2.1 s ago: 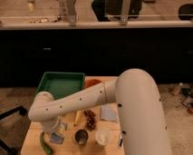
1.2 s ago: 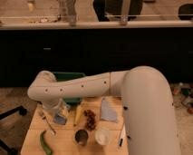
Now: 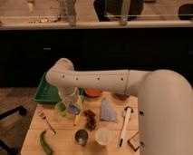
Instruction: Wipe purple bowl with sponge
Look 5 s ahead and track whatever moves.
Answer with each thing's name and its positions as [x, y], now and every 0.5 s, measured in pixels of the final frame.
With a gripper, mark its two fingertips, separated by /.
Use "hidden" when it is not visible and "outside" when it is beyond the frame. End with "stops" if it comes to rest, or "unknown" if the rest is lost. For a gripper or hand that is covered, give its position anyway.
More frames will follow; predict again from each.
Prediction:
blue sponge: [74, 109] [74, 109] [79, 104] [86, 100] [93, 99] [95, 97] [96, 97] [101, 95] [105, 92] [109, 91] [115, 91]
robot's right gripper: [75, 109]/[73, 109] [75, 109]/[73, 109] [80, 104]/[79, 103] [87, 101]/[86, 100] [94, 99]/[93, 99] [96, 98]/[95, 98] [97, 98]/[95, 98] [102, 95]/[101, 95] [106, 93]/[105, 93] [110, 93]/[110, 92] [116, 92]/[115, 91]

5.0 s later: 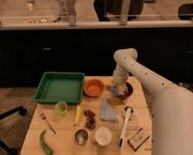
blue sponge: [115, 91] [116, 89] [117, 87] [118, 88] [122, 89] [122, 89] [120, 87] [122, 90] [123, 90] [120, 88] [118, 88]
robot's right gripper: [116, 92]/[115, 91] [119, 91]/[119, 90] [117, 88]/[116, 88] [117, 89]/[116, 88] [123, 91]/[122, 90] [124, 90]/[123, 90] [120, 88]/[119, 88] [124, 92]/[123, 92] [125, 91]/[125, 90] [122, 89]/[121, 88] [117, 89]/[116, 88]

